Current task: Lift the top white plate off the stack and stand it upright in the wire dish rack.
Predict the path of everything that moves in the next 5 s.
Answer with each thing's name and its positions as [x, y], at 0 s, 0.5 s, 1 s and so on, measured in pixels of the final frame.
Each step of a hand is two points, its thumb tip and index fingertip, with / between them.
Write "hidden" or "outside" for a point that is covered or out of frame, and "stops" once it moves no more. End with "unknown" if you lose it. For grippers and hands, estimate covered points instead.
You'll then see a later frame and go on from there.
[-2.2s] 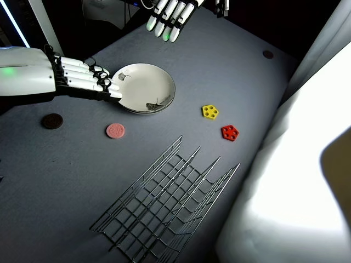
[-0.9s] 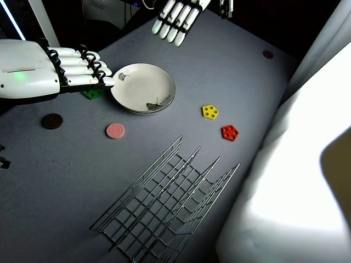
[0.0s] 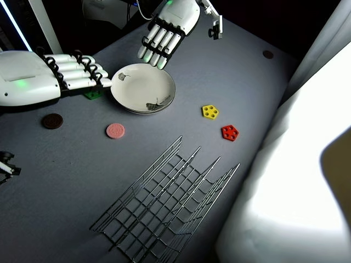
white plate with two leaf prints: [143, 87] [143, 87] [143, 87] [143, 87] [143, 87] [142, 88] [140, 89] [133, 92] [129, 95] stops
left robot hand: [56, 69]/[90, 60] [55, 65]/[88, 53] [54, 74]/[86, 63] [55, 81]/[86, 70] [58, 85]/[89, 74] [61, 89]/[92, 77] [65, 94]/[95, 81] [68, 100]/[96, 87] [71, 102]/[98, 89] [88, 98]/[118, 80] [96, 101]/[125, 83]
right robot hand: [150, 27]/[140, 57] [159, 37]/[148, 68] [160, 41]/[148, 72] [163, 45]/[149, 76] [165, 48]/[151, 78] [164, 49]/[149, 79] [161, 52]/[146, 81] [153, 57]/[137, 85] [148, 60]/[131, 89] stops

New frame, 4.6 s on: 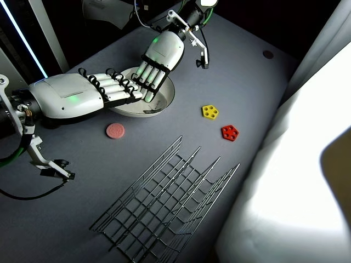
white plate with two leaf prints: [128, 95] [129, 96] [129, 98] [130, 97] [131, 97] [134, 98] [143, 99] [156, 100] [169, 102] [183, 100] [200, 100]
left robot hand: [92, 97]/[123, 78] [97, 102]/[126, 85] [102, 108]/[129, 92] [107, 111]/[132, 93] [111, 110]/[129, 94] [114, 108]/[128, 93] [124, 105]/[138, 91] [137, 100]/[154, 89] [152, 95]/[169, 83] [167, 90]/[184, 78] [183, 88]/[202, 75]
right robot hand: [148, 60]/[130, 90] [148, 61]/[130, 90] [148, 61]/[130, 90] [148, 61]/[130, 90] [148, 61]/[130, 91] [147, 59]/[133, 91] [151, 56]/[144, 89] [157, 53]/[158, 85] [163, 47]/[174, 80] [172, 41]/[188, 76] [179, 38]/[196, 73]

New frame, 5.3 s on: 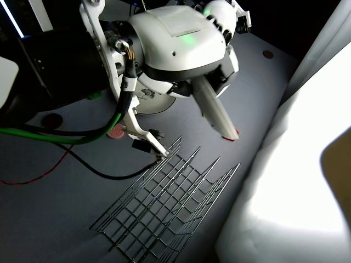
white plate with two leaf prints: [212, 102] [229, 120] [231, 128] [234, 126] [220, 129] hidden hidden [200, 139] [197, 134] [193, 128] [187, 133]
left robot hand: [194, 89]/[215, 74] [211, 101]/[236, 85] [213, 113]/[240, 95] [216, 113]/[246, 94] [203, 119]/[236, 97] [191, 125]/[227, 101] [186, 137]/[219, 112] [182, 143]/[214, 118] [178, 137]/[213, 111] [174, 131]/[212, 104] [168, 136]/[203, 108]
right robot hand: [179, 37]/[197, 73] [180, 37]/[199, 72] [180, 37]/[199, 72] [179, 37]/[198, 72] [178, 38]/[196, 72] [176, 39]/[195, 72] [175, 41]/[193, 72] [173, 41]/[191, 71] [172, 38]/[191, 67] [170, 35]/[191, 63] [170, 33]/[193, 63]

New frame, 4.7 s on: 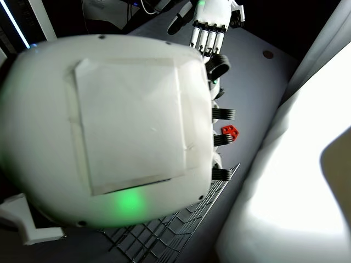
white plate with two leaf prints: [192, 126] [183, 137] [176, 149] [178, 161] [192, 162] [198, 165] [200, 169] [200, 178] [197, 190] [191, 197] [183, 201]
wire dish rack: [164, 205] [164, 205] [164, 206] [165, 207] hidden hidden [176, 213] [177, 213] [178, 213] [177, 213] [171, 213]
left robot hand: [173, 129]/[211, 101] [165, 141]/[198, 113] [158, 155]/[186, 127] [157, 173]/[188, 145] [175, 174]/[208, 151] [181, 176]/[217, 156] [184, 178]/[220, 162] [186, 182]/[217, 170] [183, 190]/[212, 182] [177, 195]/[206, 191] [169, 198]/[196, 198]

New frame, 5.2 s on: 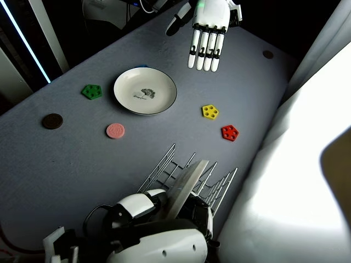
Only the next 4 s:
left robot hand: [165, 199]/[192, 202] [163, 180]/[207, 188] [161, 161]/[221, 174] [149, 139]/[211, 148] [128, 116]/[184, 114] [108, 92]/[157, 80] [88, 84]/[132, 73] [76, 71]/[116, 63] [75, 72]/[115, 64]
right robot hand: [168, 35]/[190, 67] [167, 36]/[190, 69] [166, 36]/[189, 70] [163, 34]/[185, 68] [160, 31]/[180, 65] [156, 28]/[175, 61] [157, 26]/[176, 58] [160, 22]/[182, 54] [169, 20]/[195, 49]

